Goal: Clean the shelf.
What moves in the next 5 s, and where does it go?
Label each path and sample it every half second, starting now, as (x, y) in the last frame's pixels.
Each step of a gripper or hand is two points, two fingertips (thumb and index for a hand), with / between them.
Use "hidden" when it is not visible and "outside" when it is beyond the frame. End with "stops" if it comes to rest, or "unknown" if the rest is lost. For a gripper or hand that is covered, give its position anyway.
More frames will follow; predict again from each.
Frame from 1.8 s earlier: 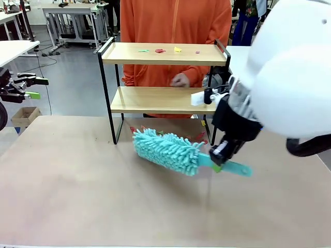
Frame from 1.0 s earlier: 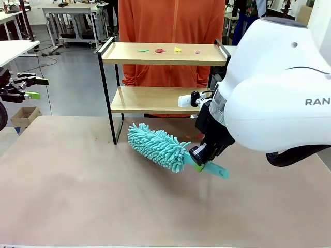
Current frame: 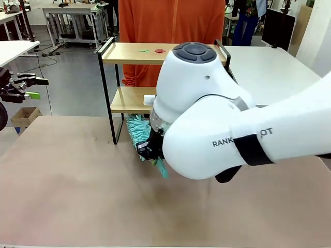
turquoise microfiber duster: (144, 142) (136, 135) (133, 134) (131, 133) (129, 132) (130, 133) (130, 135) (137, 134) (149, 131) (166, 131) (187, 133)
robot's right gripper: (158, 163)/(154, 163) (144, 157)/(140, 158) (139, 159)/(135, 159) (130, 154)/(127, 154) (128, 147)/(124, 147) (122, 146)/(118, 145) (124, 153)/(121, 152) (124, 153)/(121, 152) (138, 148)/(135, 147) (162, 150)/(159, 150) (186, 151)/(183, 151)

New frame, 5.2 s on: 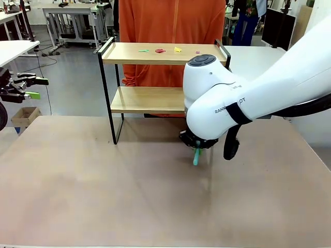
turquoise microfiber duster: (195, 133) (204, 135) (205, 133) (203, 132) (200, 135) (202, 142) (216, 152) (241, 166) (252, 174) stops
robot's right gripper: (197, 153)/(194, 153) (209, 154)/(206, 153) (208, 154)/(205, 154) (215, 150)/(211, 150) (219, 150)/(216, 150) (232, 155)/(229, 156) (262, 161)/(260, 163) (312, 173)/(312, 176) (329, 180)/(329, 182) stops

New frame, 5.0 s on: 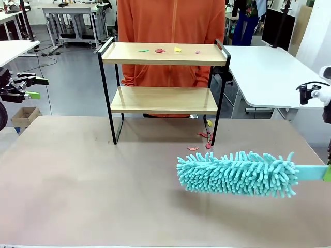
turquoise microfiber duster: (252, 175) (252, 175) (252, 175) (252, 175) (247, 161) (227, 118) (187, 52) (174, 39) (158, 21) (139, 12) (129, 18)
human hand: outside (180, 32)/(182, 36) (173, 44)/(176, 46) (173, 44)/(176, 46) (173, 43)/(176, 45) (178, 37)/(181, 42) (195, 26)/(198, 31) outside outside outside outside
robot's right gripper: (328, 180)/(329, 183) (328, 180)/(329, 183) (328, 180)/(329, 183) (328, 180)/(329, 183) (328, 179)/(329, 181) (299, 124)/(299, 125) (227, 62)/(224, 61) (220, 59)/(216, 58) (192, 32)/(188, 32) (159, 20)/(154, 20) (138, 28)/(133, 29)

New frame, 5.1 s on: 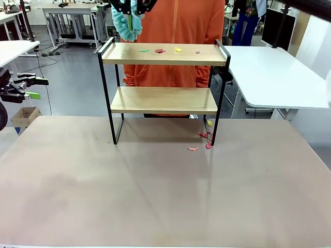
turquoise microfiber duster: (127, 20) (122, 22) (118, 27) (119, 40) (119, 42) (135, 39) (151, 36) (164, 34) (169, 33) (169, 34) (164, 34)
green paper scrap: (144, 51) (144, 51) (144, 51) (144, 51) (144, 51) (151, 52) (159, 53) (164, 53) stops
red paper scrap: (160, 51) (160, 51) (160, 51) (160, 51) (160, 51) (164, 51) (167, 52) (170, 52) (171, 53) hidden (168, 52)
robot's right gripper: (136, 29)/(132, 29) (129, 30)/(124, 30) (124, 37)/(120, 37) (124, 50)/(120, 50) (124, 54)/(120, 53) (134, 50)/(129, 50) (155, 42)/(151, 42) (174, 35)/(169, 35) (177, 35)/(173, 35) (177, 37)/(173, 38) (171, 37)/(166, 37)

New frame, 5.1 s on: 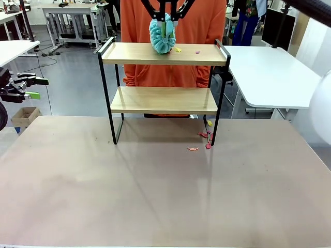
turquoise microfiber duster: (162, 34) (160, 36) (155, 38) (165, 37) (174, 35) (179, 34) (180, 34) (179, 35) (167, 38) (159, 38) (153, 39)
green paper scrap: (164, 53) hidden hidden hidden (174, 54) (176, 54) (177, 54) (177, 54) hidden hidden hidden
red paper scrap: (168, 52) (168, 52) (165, 52) (174, 52) (181, 52) (185, 53) (186, 53) (186, 53) (179, 53) (173, 52) (166, 50)
yellow paper scrap: (178, 50) (178, 50) (178, 50) (180, 50) (182, 50) (187, 51) (188, 52) (188, 52) (183, 50) (180, 50) (180, 50)
robot's right gripper: (169, 37)/(164, 37) (168, 38)/(164, 38) (161, 44)/(157, 44) (172, 39)/(167, 39) (182, 38)/(177, 39) (191, 34)/(187, 34) (191, 34)/(187, 34) (191, 34)/(187, 34) (171, 50)/(166, 50) (170, 43)/(165, 43) (155, 48)/(150, 48)

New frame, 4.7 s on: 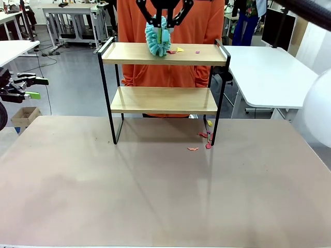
turquoise microfiber duster: (158, 37) (149, 40) (154, 39) (178, 38) (197, 37) (214, 36) (234, 14) (230, 23) (222, 10) (217, 3) hidden
red paper scrap: (171, 52) (163, 49) (167, 48) (190, 47) (209, 47) hidden (219, 49) stops
yellow paper scrap: (180, 50) (180, 50) (180, 50) (193, 50) (211, 49) (211, 91) (207, 124) stops
tiny pink-purple paper scrap: (198, 52) (198, 52) (198, 52) (198, 52) (209, 52) (222, 52) (210, 96) stops
robot's right gripper: (165, 43)/(161, 43) (153, 49)/(149, 49) (160, 50)/(156, 49) (185, 48)/(181, 48) (206, 43)/(202, 43) (223, 40)/(218, 40) (242, 14)/(237, 14) (238, 23)/(233, 23) (241, 10)/(236, 10) outside outside

